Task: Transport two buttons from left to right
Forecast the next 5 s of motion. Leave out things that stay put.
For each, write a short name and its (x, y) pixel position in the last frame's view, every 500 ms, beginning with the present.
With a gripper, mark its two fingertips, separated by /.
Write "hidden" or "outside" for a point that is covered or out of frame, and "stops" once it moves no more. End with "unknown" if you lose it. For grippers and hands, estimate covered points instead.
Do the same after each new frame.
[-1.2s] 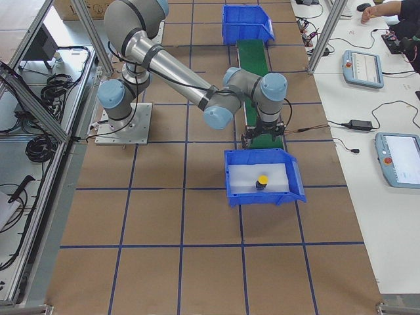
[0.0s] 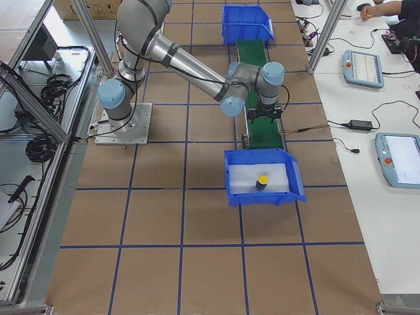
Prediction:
red push button: hidden hidden hidden hidden (264, 117) (264, 118) (265, 119) (269, 124) (278, 134) (283, 145) (271, 162)
robot's right gripper: (253, 121)/(271, 120) (255, 119)/(273, 119) (255, 120)/(273, 119) (255, 120)/(273, 119) (255, 120)/(273, 119) (255, 120)/(273, 119) (255, 120)/(273, 120) (260, 122)/(271, 122) (273, 123)/(282, 122) (278, 151)/(288, 149) (266, 165)/(275, 163)

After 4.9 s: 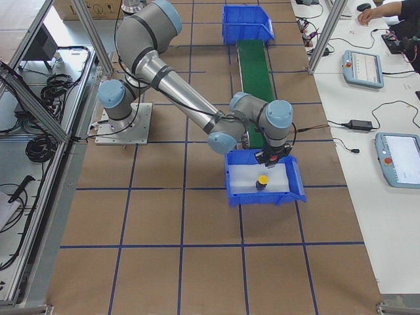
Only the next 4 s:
red push button: (272, 161) (266, 170) (264, 170) stops
robot's right gripper: (267, 164)/(276, 162) (261, 173)/(270, 170) (258, 173)/(267, 172) (255, 169)/(275, 166) (244, 142)/(267, 141) (229, 94)/(253, 98) (233, 43)/(252, 48) (233, 32)/(242, 43) (232, 29)/(237, 42)

